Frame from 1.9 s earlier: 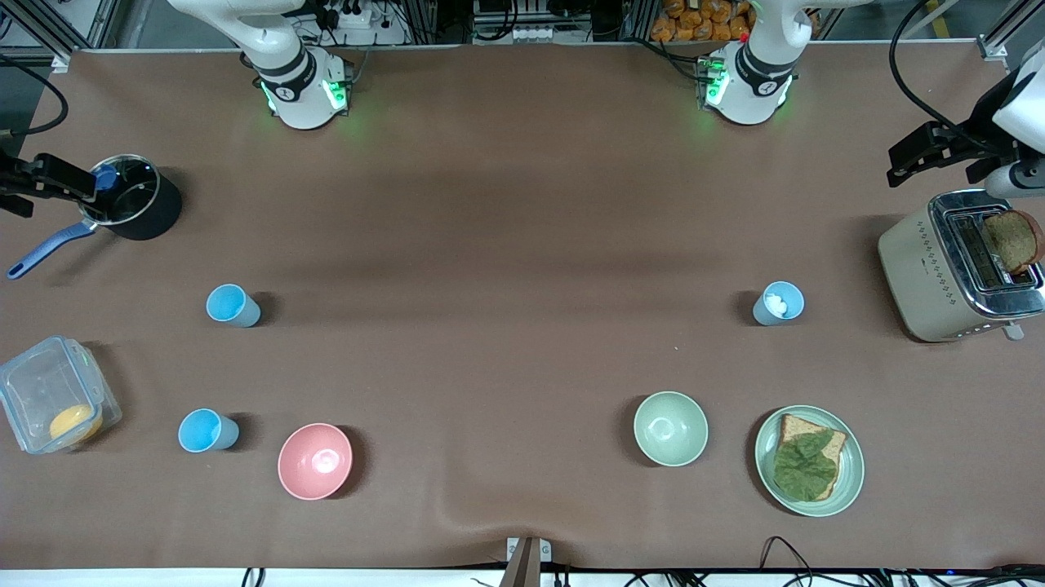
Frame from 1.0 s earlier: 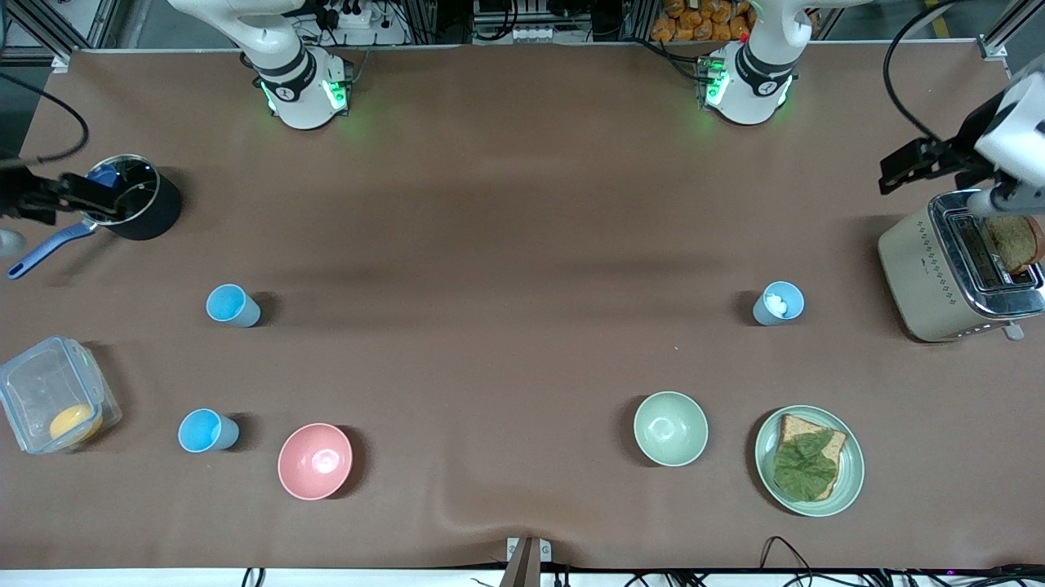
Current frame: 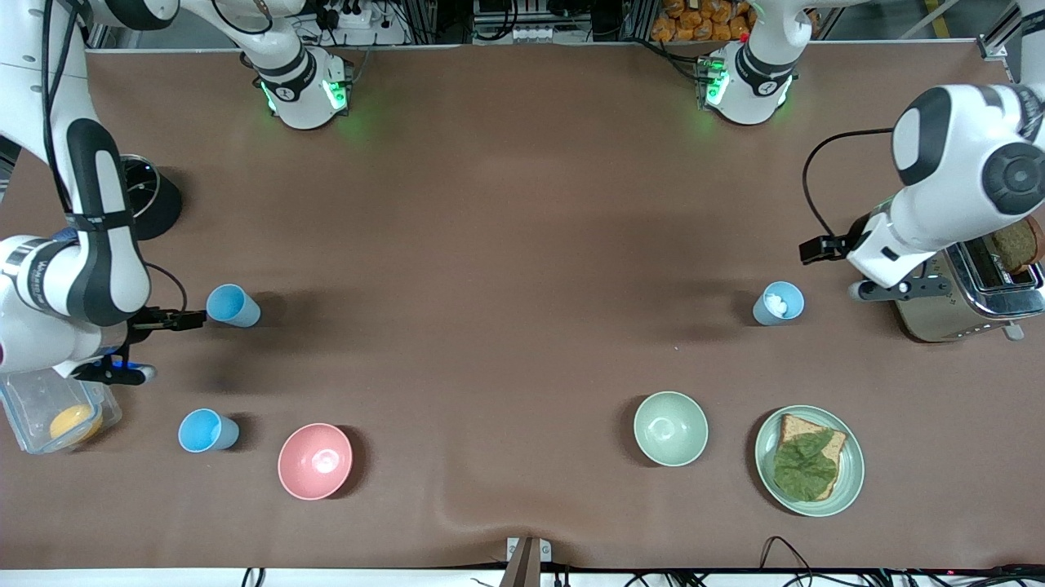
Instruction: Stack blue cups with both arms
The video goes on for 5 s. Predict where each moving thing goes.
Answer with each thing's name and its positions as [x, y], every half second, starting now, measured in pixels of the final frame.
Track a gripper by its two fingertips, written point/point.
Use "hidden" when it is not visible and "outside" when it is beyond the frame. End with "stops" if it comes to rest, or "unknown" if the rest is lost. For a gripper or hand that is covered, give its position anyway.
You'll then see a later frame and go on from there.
empty blue cup: [233, 305] [233, 305] [233, 305] [233, 305] [229, 302] [211, 291] [193, 280] [184, 269] [177, 257] [174, 249] [182, 249]
blue cup with white contents: [779, 303] [779, 303] [779, 303] [779, 303] [763, 299] [700, 284] [637, 270] [594, 260] [553, 252] [526, 246] [527, 245]
robot's left gripper: [807, 260]/[858, 257] [786, 276]/[834, 273] [772, 307]/[817, 304] [792, 308]/[836, 306] [781, 309]/[807, 309] [748, 306]/[749, 306] [649, 274]/[651, 273] [561, 244]/[562, 243] [544, 244]/[546, 244] [534, 245]/[545, 243] [554, 259]/[597, 249]
robot's right gripper: [157, 312]/[201, 316] [185, 307]/[226, 310] [202, 303]/[235, 306] [220, 304]/[222, 305] [217, 305]/[219, 306] [201, 295]/[203, 295] [176, 283]/[178, 283] [170, 259]/[173, 258] [155, 251]/[158, 250] stops

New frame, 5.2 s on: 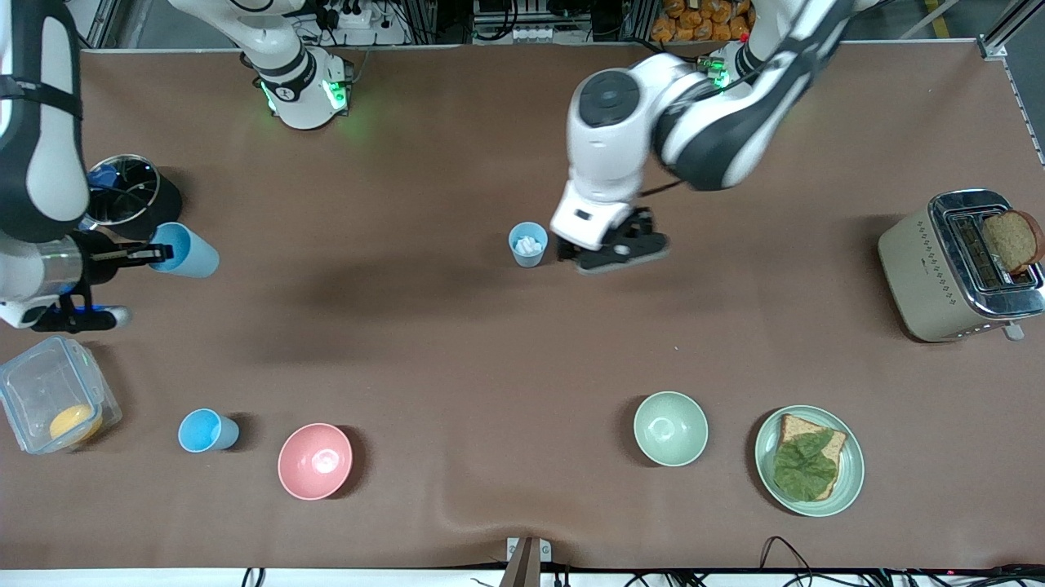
empty blue cup: [185, 249] [276, 257] [389, 256] [458, 251] [511, 235] [526, 233] stops
robot's left gripper: [580, 264]/[631, 252] [688, 293]/[747, 281] [817, 281]/[881, 276] [886, 238]/[954, 230] [903, 215]/[969, 206] [904, 211]/[970, 201] [907, 211]/[973, 201] [908, 211]/[974, 201] [916, 211]/[984, 200] [921, 209]/[991, 198] [896, 205]/[966, 196]
robot's right gripper: [169, 251]/[172, 251] [259, 256]/[262, 256] [376, 251]/[379, 252] [447, 246]/[450, 247] [496, 226]/[498, 227] [514, 225]/[516, 226] [520, 223]/[522, 225] [512, 218]/[528, 230] [475, 220]/[513, 245] [343, 254]/[390, 269] [247, 261]/[296, 264]

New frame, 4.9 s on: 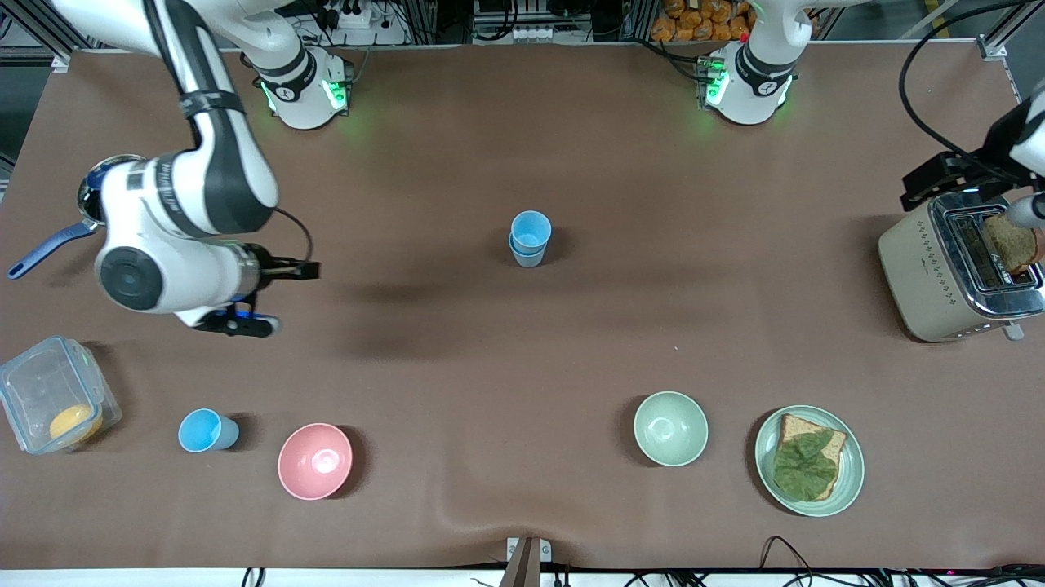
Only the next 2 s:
robot's left gripper: [908, 206]/[979, 197] [883, 204]/[953, 194] stops
robot's right gripper: [265, 262]/[314, 267] [203, 247]/[256, 244] [115, 233]/[177, 223] [58, 198]/[125, 198] [42, 192]/[111, 193]

